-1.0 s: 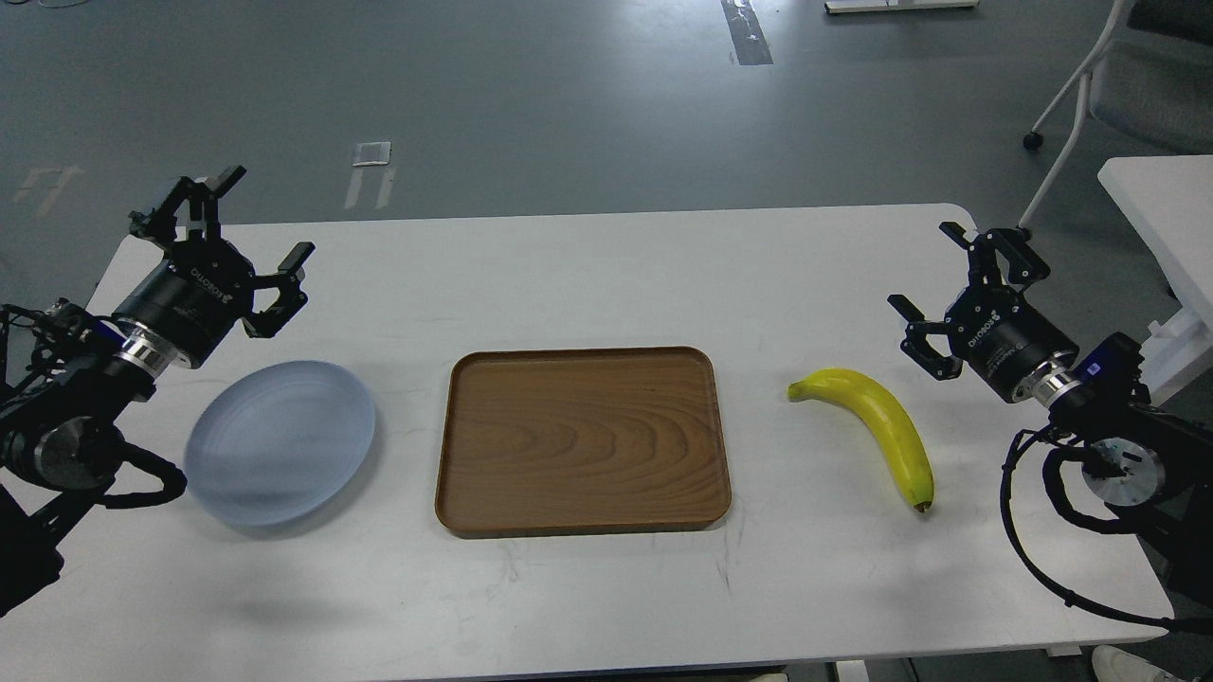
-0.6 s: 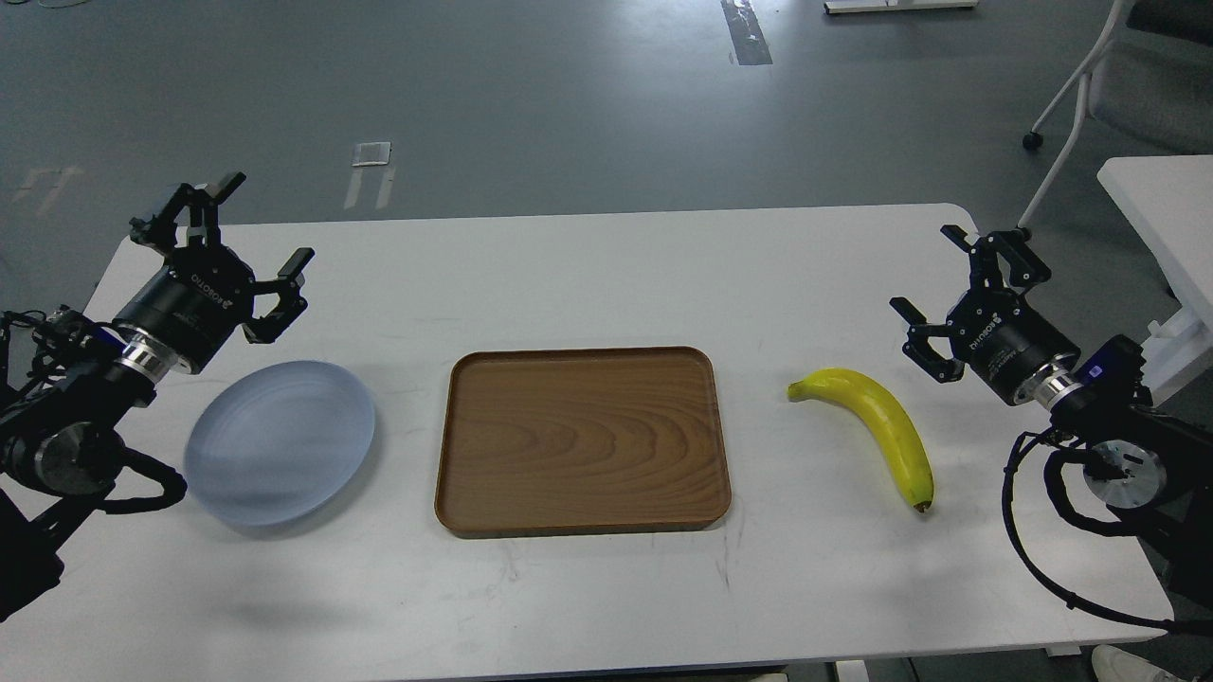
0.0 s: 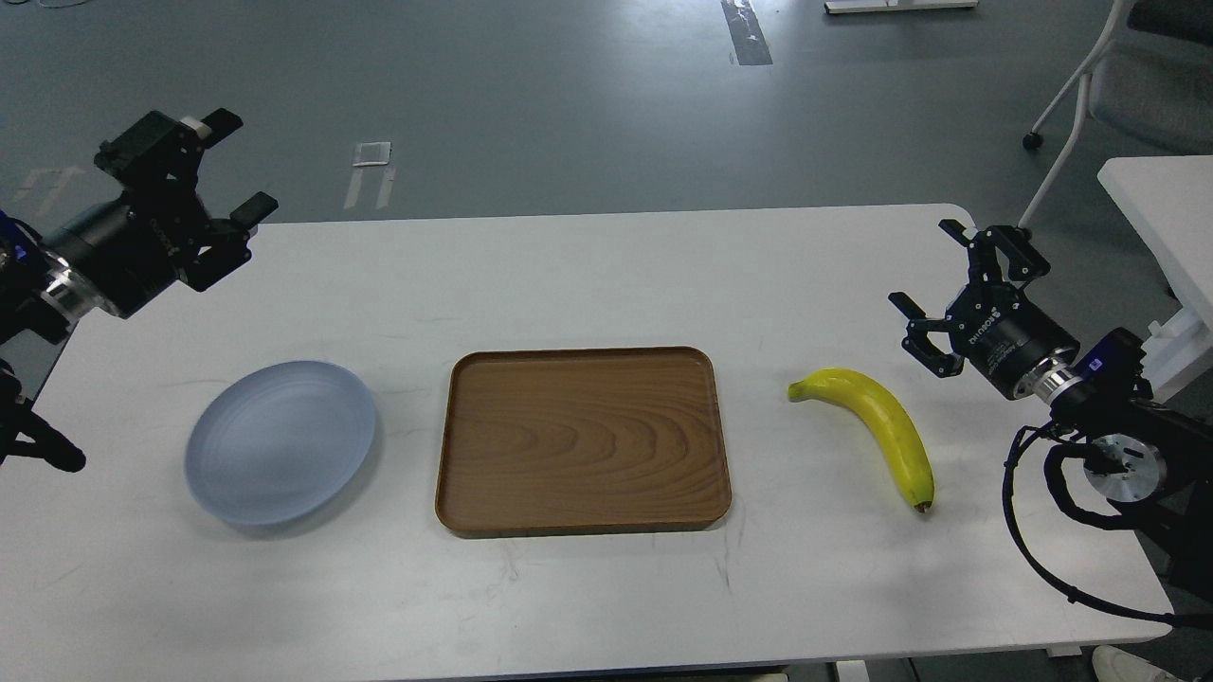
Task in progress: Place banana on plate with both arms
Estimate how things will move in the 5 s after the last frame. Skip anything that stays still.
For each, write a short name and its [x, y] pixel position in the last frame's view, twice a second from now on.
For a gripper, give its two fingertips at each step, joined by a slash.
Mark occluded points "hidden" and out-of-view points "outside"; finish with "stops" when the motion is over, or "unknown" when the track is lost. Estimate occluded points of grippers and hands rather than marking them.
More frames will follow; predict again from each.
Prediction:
light blue plate: [281, 443] [281, 443] [281, 443] [281, 443] [279, 446] [365, 371] [553, 392] [603, 420] [603, 430] stops
robot's left gripper: [228, 108]/[266, 185] [318, 347]/[263, 341] [217, 420]/[158, 413] [201, 433]/[191, 433] [199, 431]/[199, 431] [281, 328]/[281, 328] [501, 342]/[501, 342] [550, 363]/[550, 363] [572, 380]/[522, 355] [457, 82]/[459, 156] [270, 158]/[319, 229]
robot's right gripper: [947, 225]/[898, 292] [940, 229]/[892, 296] [940, 229]/[893, 296] [937, 232]/[890, 299] [934, 234]/[887, 301] [936, 231]/[889, 298] [941, 235]/[895, 302] [949, 237]/[903, 304] [948, 235]/[902, 302] [965, 229]/[918, 299] [953, 227]/[925, 302]

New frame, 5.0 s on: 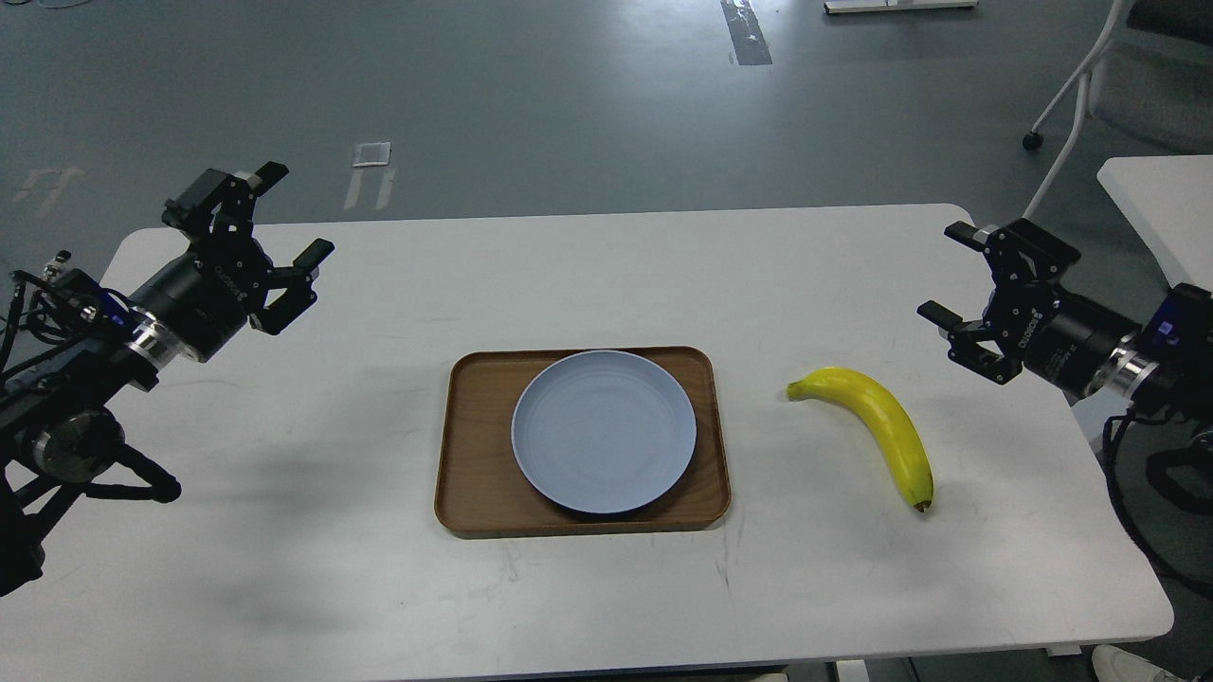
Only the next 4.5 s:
yellow banana: [876, 424] [876, 424] [876, 424] [872, 411] [824, 358] [672, 359] [608, 413] stops
robot's left gripper: [267, 157]/[317, 227] [253, 143]/[307, 214] [253, 141]/[308, 212] [256, 140]/[310, 212] [251, 137]/[306, 208] [236, 131]/[292, 203] [228, 129]/[284, 201] stops
robot's right gripper: [952, 223]/[930, 297] [910, 319]/[964, 328] [882, 405]/[939, 386] [878, 427]/[881, 426] [854, 340]/[857, 338] [664, 364]/[668, 362] [610, 413]/[623, 407] [594, 408]/[649, 385] [737, 213]/[770, 260] unknown

